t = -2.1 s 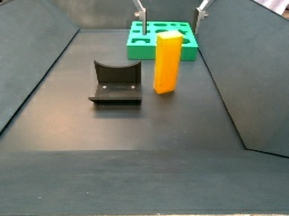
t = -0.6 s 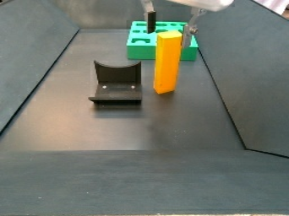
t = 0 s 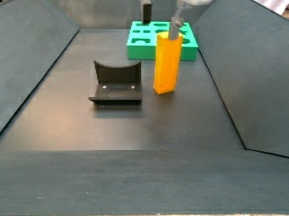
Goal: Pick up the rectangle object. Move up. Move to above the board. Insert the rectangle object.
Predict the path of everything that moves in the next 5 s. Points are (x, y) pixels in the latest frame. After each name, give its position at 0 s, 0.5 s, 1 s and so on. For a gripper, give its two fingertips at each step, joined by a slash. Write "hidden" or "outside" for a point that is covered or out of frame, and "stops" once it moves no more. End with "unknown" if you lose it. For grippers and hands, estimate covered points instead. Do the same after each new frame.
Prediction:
yellow rectangular block: (168, 62) (168, 62) (168, 62) (168, 63) (167, 57) (166, 47) (165, 38) (164, 29) (163, 19) (162, 10) hidden
gripper: (148, 25)/(172, 40) (147, 22)/(170, 35) (159, 39)/(182, 53) (165, 44)/(175, 50) (162, 41)/(172, 48) (160, 41)/(170, 47) (162, 18)/(173, 24) outside/(174, 3) outside outside outside

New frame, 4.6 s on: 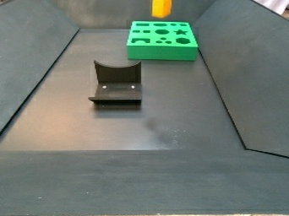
yellow rectangular block: (162, 8) hidden (164, 1) (164, 4) (164, 5) (163, 5) (161, 4) (158, 5) (153, 7) (145, 8) (141, 8)

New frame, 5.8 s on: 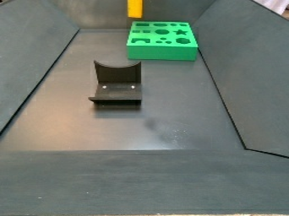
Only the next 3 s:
yellow rectangular block: (135, 9) (136, 9) (140, 10) (142, 11) (141, 12) stops
gripper: outside outside outside outside outside outside outside/(139, 1)

